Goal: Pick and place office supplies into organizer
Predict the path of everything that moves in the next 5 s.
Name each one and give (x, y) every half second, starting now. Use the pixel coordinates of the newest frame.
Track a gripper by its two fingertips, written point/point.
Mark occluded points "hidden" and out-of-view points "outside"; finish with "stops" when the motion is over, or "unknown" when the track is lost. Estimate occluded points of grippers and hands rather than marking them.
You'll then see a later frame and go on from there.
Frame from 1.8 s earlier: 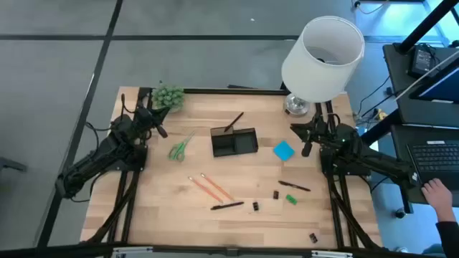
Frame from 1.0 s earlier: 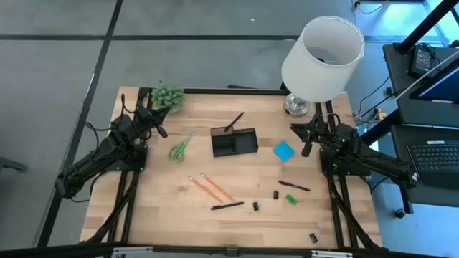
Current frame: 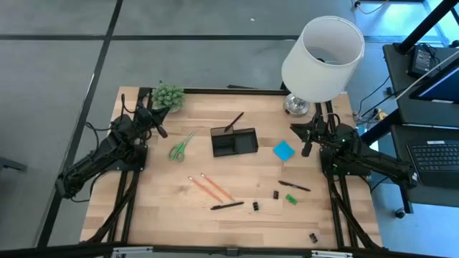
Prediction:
robot's left gripper: (170, 108)/(170, 108) (170, 108)/(170, 108) (170, 108)/(170, 108) (170, 108)/(170, 108) (170, 107)/(170, 108) (170, 108)/(173, 111) (175, 110)/(178, 114) (185, 131)/(186, 137) (167, 145)/(172, 149) (164, 152)/(170, 155) (162, 152)/(167, 154)

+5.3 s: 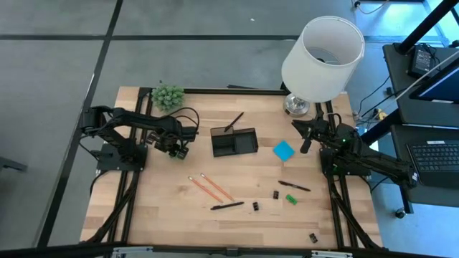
robot's left gripper: (164, 152)/(170, 154) (164, 151)/(169, 154) (170, 151)/(176, 154) (170, 152)/(176, 155) (168, 153)/(174, 155) (169, 152)/(174, 155) (168, 154)/(173, 156) (168, 157)/(173, 160) (171, 157)/(172, 157) (167, 134)/(168, 134) (182, 100)/(182, 100)

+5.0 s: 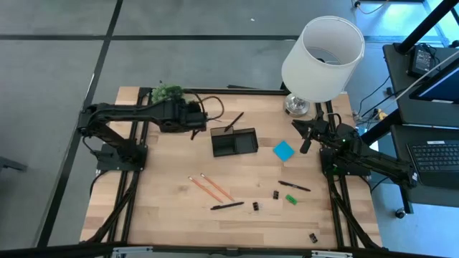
green scissors: hidden (206, 110) (214, 113) (213, 117) (215, 120) (215, 121) (215, 121) (219, 128) stops
robot's left gripper: (182, 100)/(182, 100) (199, 92)/(199, 93) (208, 97)/(207, 97) (213, 105)/(212, 105) (215, 108)/(214, 109) (216, 109)/(215, 110) (217, 110)/(215, 111) (222, 114)/(221, 116) stops

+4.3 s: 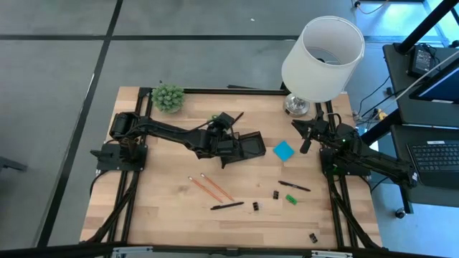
robot's left gripper: (223, 115)/(221, 117) (223, 115)/(221, 118) (224, 117)/(222, 120) (225, 117)/(221, 122) (225, 118)/(221, 123) (225, 118)/(222, 123) (226, 118)/(222, 123) (228, 119)/(225, 124) (226, 118)/(224, 122) (214, 120)/(218, 127) (205, 129)/(208, 136)
robot's right gripper: (292, 123)/(293, 121) (292, 123)/(293, 121) (291, 124)/(292, 122) (291, 124)/(292, 122) (291, 124)/(292, 122) (290, 129)/(290, 127) (289, 127)/(289, 125) (277, 132)/(277, 130) (263, 134)/(263, 132) stops

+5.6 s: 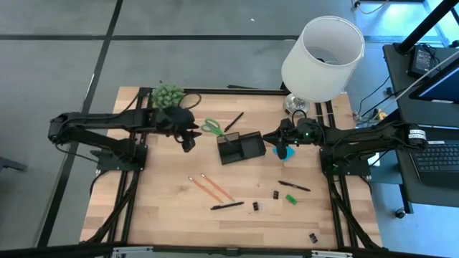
black mesh desk organizer: (241, 148) (241, 148) (241, 148) (241, 148) (241, 148) (241, 148) (241, 148) (240, 139) stops
robot's left gripper: (199, 128)/(202, 134) (197, 129)/(200, 134) (198, 126)/(201, 131) (202, 127)/(204, 133) (203, 127)/(205, 133) (205, 126)/(206, 131) (206, 126)/(207, 129) (209, 124)/(210, 126) (210, 124)/(211, 125) (209, 129)/(209, 131) (208, 129)/(209, 133)

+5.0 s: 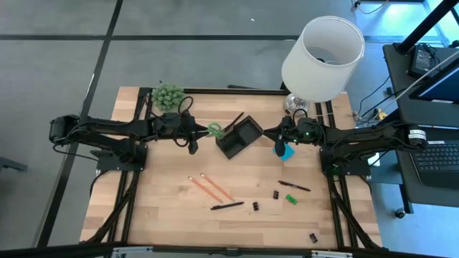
black mesh desk organizer: (239, 137) (239, 137) (239, 137) (239, 137) (239, 138) (241, 140) (243, 146) stops
robot's left gripper: (208, 129)/(209, 133) (206, 123)/(208, 129) (210, 131)/(211, 136) (218, 143)/(218, 148) (221, 146)/(222, 151) (221, 145)/(222, 151) (221, 146)/(222, 151) (221, 145)/(222, 151) (218, 141)/(218, 147) (208, 157)/(206, 162) (202, 156)/(200, 163)
robot's right gripper: (263, 133)/(263, 131) (263, 132)/(264, 130) (258, 121)/(259, 120) (246, 113)/(247, 111) (243, 117)/(244, 115) (252, 123)/(252, 121) (256, 133)/(256, 133) (256, 135)/(256, 135) (260, 114)/(260, 114) (267, 119)/(268, 118) (266, 136)/(266, 135)

